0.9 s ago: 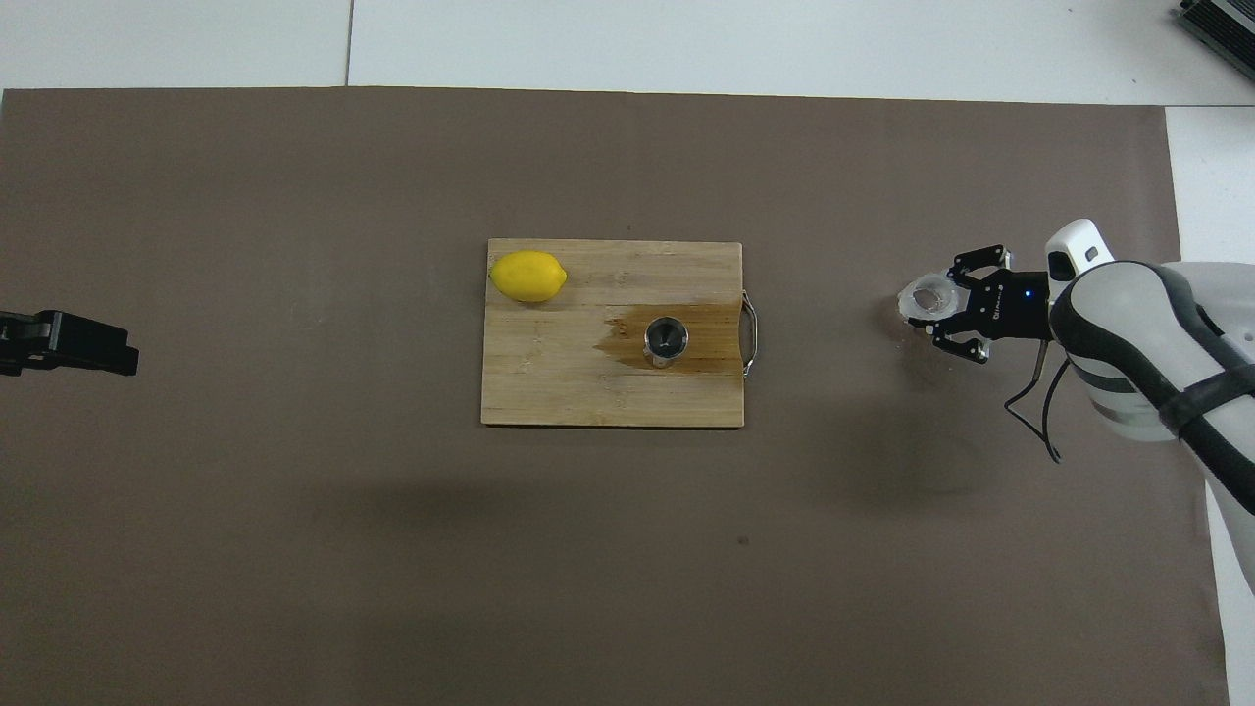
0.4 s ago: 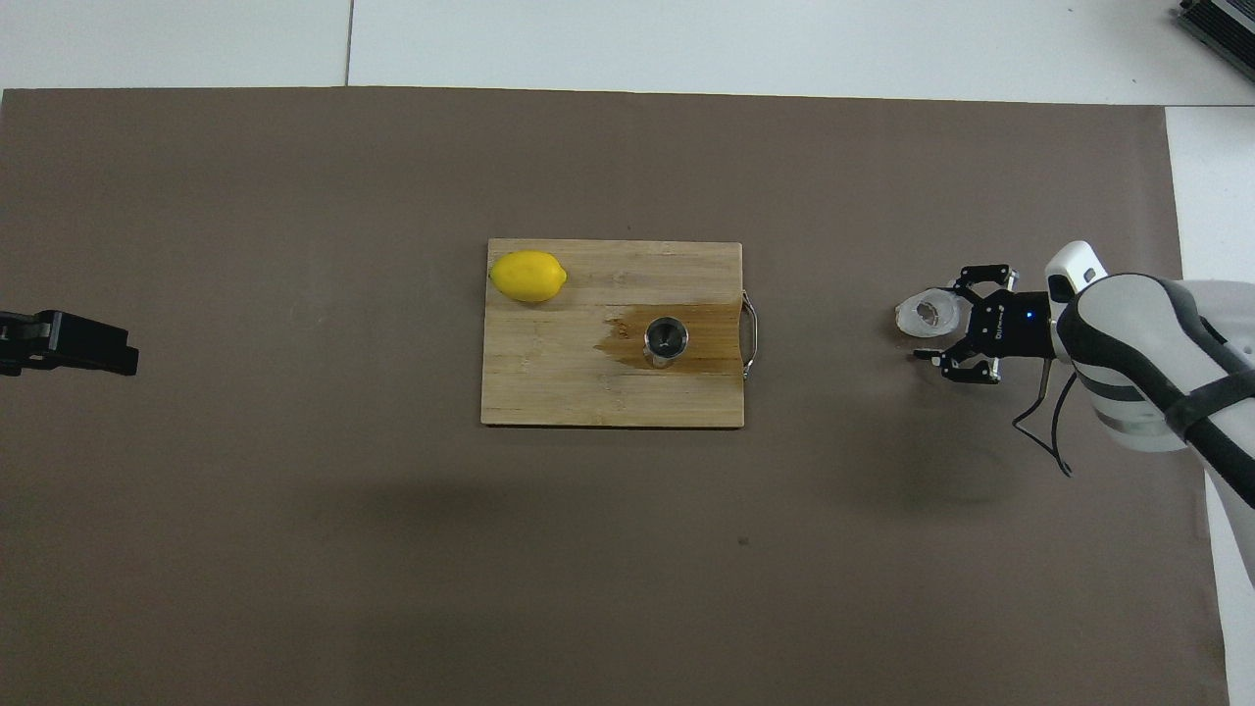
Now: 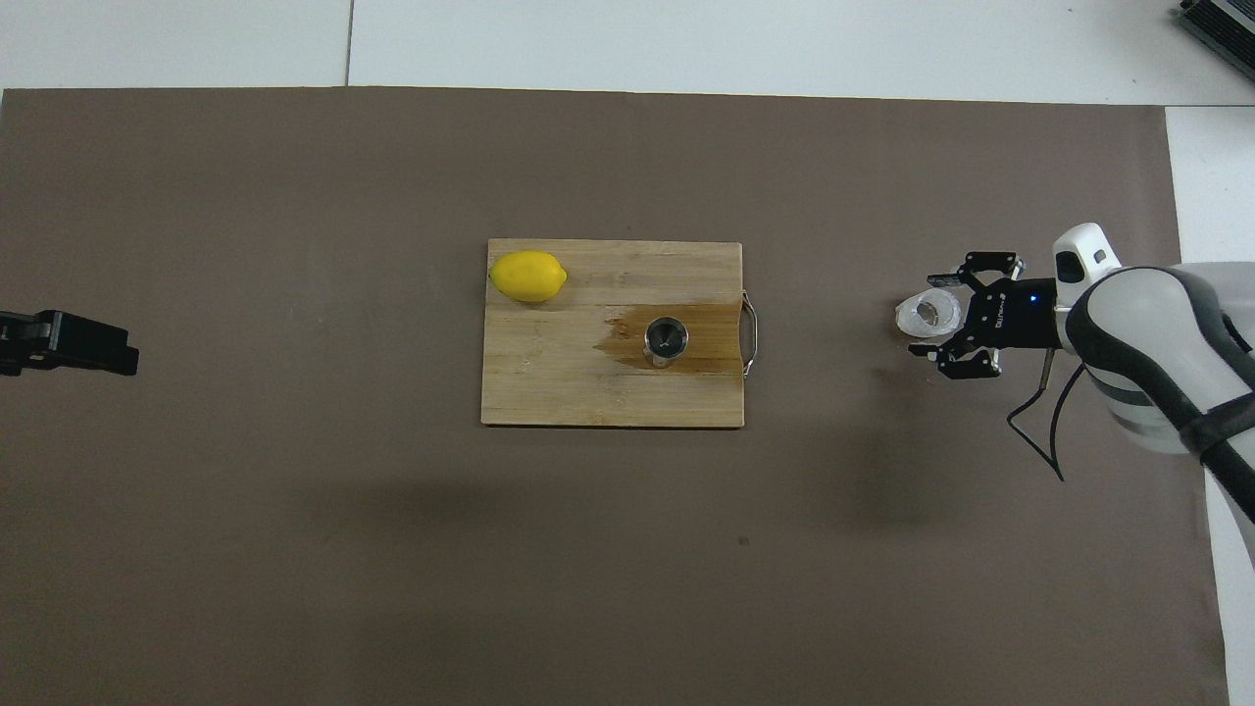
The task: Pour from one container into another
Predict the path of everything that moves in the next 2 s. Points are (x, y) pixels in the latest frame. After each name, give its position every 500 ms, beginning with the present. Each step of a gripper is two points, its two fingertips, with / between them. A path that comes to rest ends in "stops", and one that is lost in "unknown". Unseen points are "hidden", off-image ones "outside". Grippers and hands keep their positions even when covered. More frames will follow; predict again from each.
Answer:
robot's right gripper: (929, 282)/(913, 346) (968, 289)/(943, 353) (1042, 334)/(991, 389) (1110, 369)/(1019, 383) (1164, 387)/(1066, 383)

